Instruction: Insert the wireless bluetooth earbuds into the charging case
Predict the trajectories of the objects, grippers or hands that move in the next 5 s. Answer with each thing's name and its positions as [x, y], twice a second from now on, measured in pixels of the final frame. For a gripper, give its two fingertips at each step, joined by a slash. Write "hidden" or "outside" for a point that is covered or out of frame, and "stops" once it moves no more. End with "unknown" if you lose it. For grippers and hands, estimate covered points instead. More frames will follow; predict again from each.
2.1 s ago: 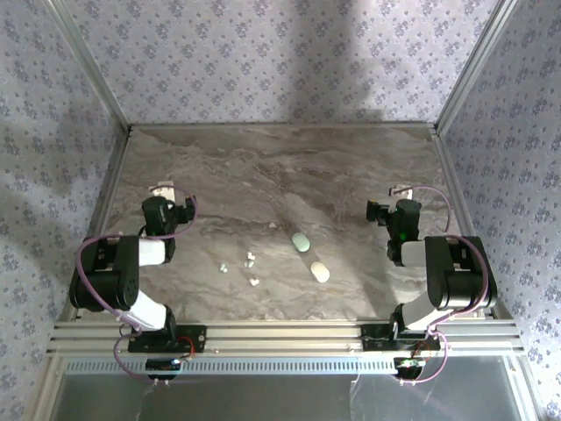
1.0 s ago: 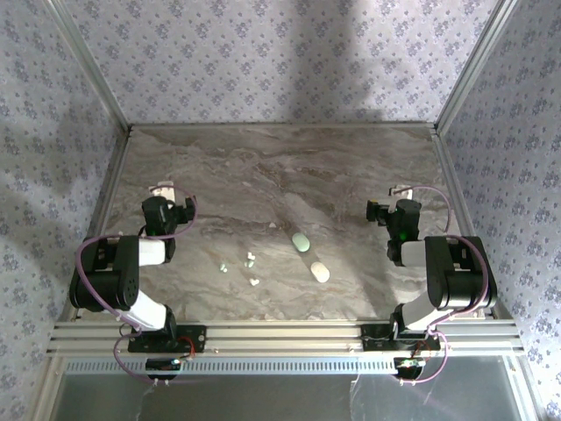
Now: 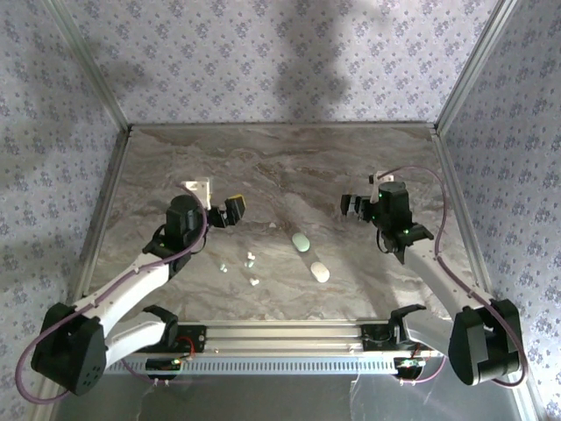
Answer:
mint green charging case: [301, 242] hidden hidden hidden hidden [303, 239] [298, 232] [294, 225] [291, 222] [295, 224] [292, 227]
robot's left gripper: [210, 195]/[239, 196] [208, 206]/[235, 206] [201, 216]/[229, 211] [198, 214]/[225, 208] [206, 217]/[232, 211] [245, 224]/[260, 221] [278, 226]/[286, 225] [280, 228]/[287, 226] [275, 229]/[282, 227] [275, 221]/[277, 221] [284, 229]/[284, 229]
robot's right gripper: [347, 197]/[378, 197] [317, 230]/[340, 227] [297, 242]/[316, 234] [295, 244]/[309, 237] [297, 243]/[307, 238] [299, 237]/[308, 235] [293, 226]/[301, 227] [290, 222]/[296, 224] [292, 217]/[297, 220] [295, 219]/[301, 222] [290, 223]/[295, 226]

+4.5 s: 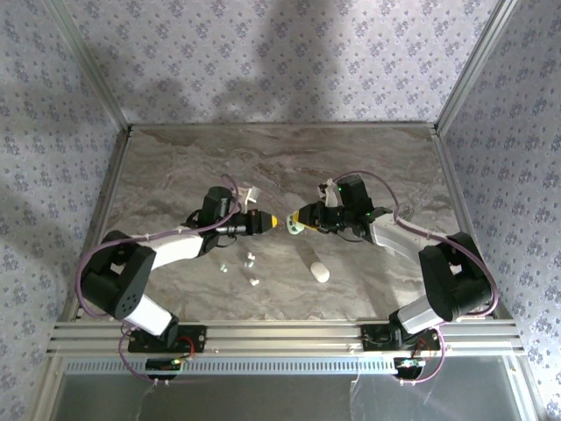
mint green charging case: [295, 224] [292, 227] [289, 231] [287, 234] [287, 234] [287, 234] [287, 234] hidden [287, 234] stops
robot's left gripper: [275, 222]/[277, 221] [284, 229]/[284, 229] [285, 231]/[285, 231] [285, 235]/[285, 235] [285, 236]/[286, 235] [285, 236]/[288, 235] [248, 221]/[266, 215] [240, 218]/[260, 212] [240, 218]/[260, 212] [240, 219]/[260, 213] [239, 221]/[255, 214]
robot's right gripper: [295, 219]/[301, 222] [290, 223]/[296, 226] [286, 226]/[291, 229] [284, 228]/[292, 234] [285, 227]/[296, 235] [289, 228]/[304, 235] [281, 234]/[303, 234] [286, 244]/[310, 237] [297, 239]/[321, 231] [300, 236]/[325, 228] [279, 233]/[298, 226]

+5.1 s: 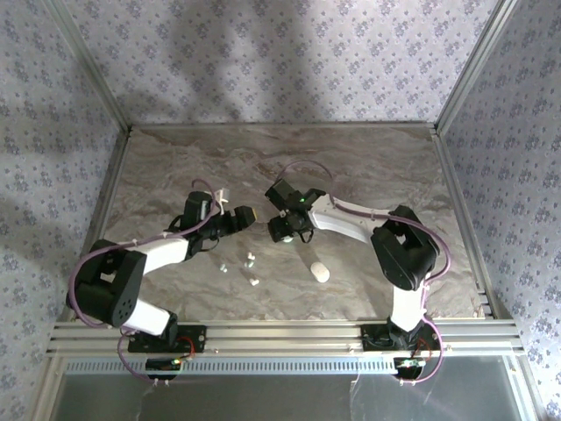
mint green charging case: [287, 233] [287, 233] [287, 233] [287, 233] [287, 233] [288, 231] [287, 228] [282, 223] stops
robot's left gripper: [240, 221]/[255, 215] [242, 221]/[255, 215] [243, 221]/[255, 216] [243, 222]/[255, 216] [243, 222]/[255, 216] [244, 222]/[255, 217] [257, 228]/[266, 224] [262, 225]/[271, 220] [263, 223]/[271, 218] [259, 227]/[267, 222] [262, 216]/[263, 216]
robot's right gripper: [278, 233]/[297, 226] [279, 234]/[295, 228] [280, 234]/[294, 229] [281, 234]/[294, 228] [281, 233]/[294, 228] [282, 233]/[294, 228] [282, 224]/[294, 223] [275, 222]/[285, 224] [274, 217]/[282, 220] stops

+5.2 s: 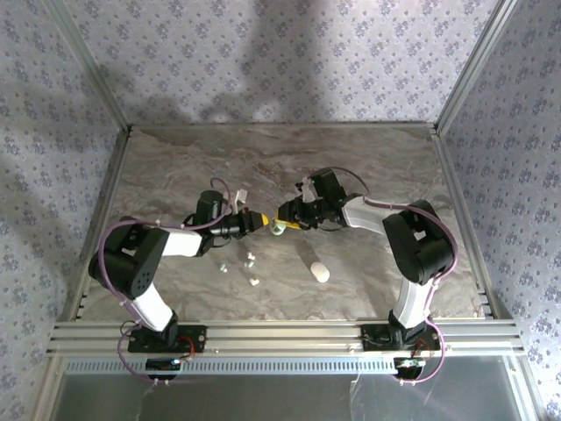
robot's left gripper: [267, 221]/[267, 221] [270, 226]/[271, 226] [273, 226]/[273, 226] [274, 226]/[277, 224] [274, 228]/[279, 224] [264, 221]/[271, 216] [239, 219]/[254, 208] [238, 219]/[254, 208] [229, 223]/[245, 211] [218, 223]/[234, 210] [217, 222]/[233, 208]
robot's right gripper: [276, 218]/[284, 222] [271, 221]/[278, 225] [270, 222]/[280, 229] [274, 221]/[287, 228] [278, 222]/[293, 228] [278, 227]/[296, 230] [278, 230]/[298, 227] [288, 229]/[310, 225] [282, 232]/[302, 226] [251, 259]/[265, 257] [244, 264]/[257, 264]

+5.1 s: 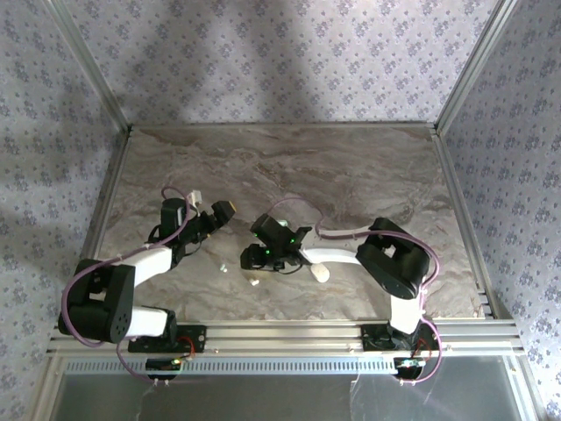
robot's right gripper: [244, 265]/[257, 266] [244, 265]/[254, 266] [245, 263]/[253, 264] [244, 262]/[251, 263] [243, 260]/[248, 261] [248, 259]/[253, 259] [275, 246]/[280, 245] [286, 229]/[291, 228] [285, 230]/[290, 227] [282, 231]/[287, 228] [281, 231]/[285, 228]

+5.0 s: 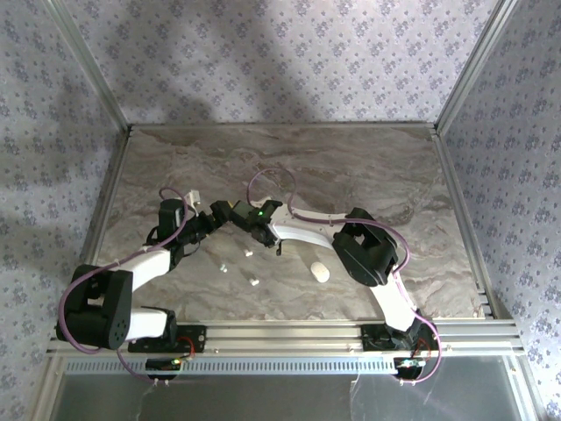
robot's left gripper: [216, 221]/[232, 208] [216, 221]/[232, 208] [216, 221]/[232, 208] [215, 220]/[231, 207] [210, 212]/[228, 203] [207, 216]/[230, 210] [210, 227]/[234, 218] [208, 259]/[233, 247] [214, 266]/[239, 254] [220, 268]/[244, 256] [224, 271]/[246, 259]
robot's right gripper: [281, 231]/[285, 228] [282, 232]/[286, 230] [281, 233]/[289, 228] [277, 231]/[288, 225] [290, 233]/[311, 227] [296, 238]/[318, 237] [296, 228]/[321, 227] [308, 232]/[335, 228] stops

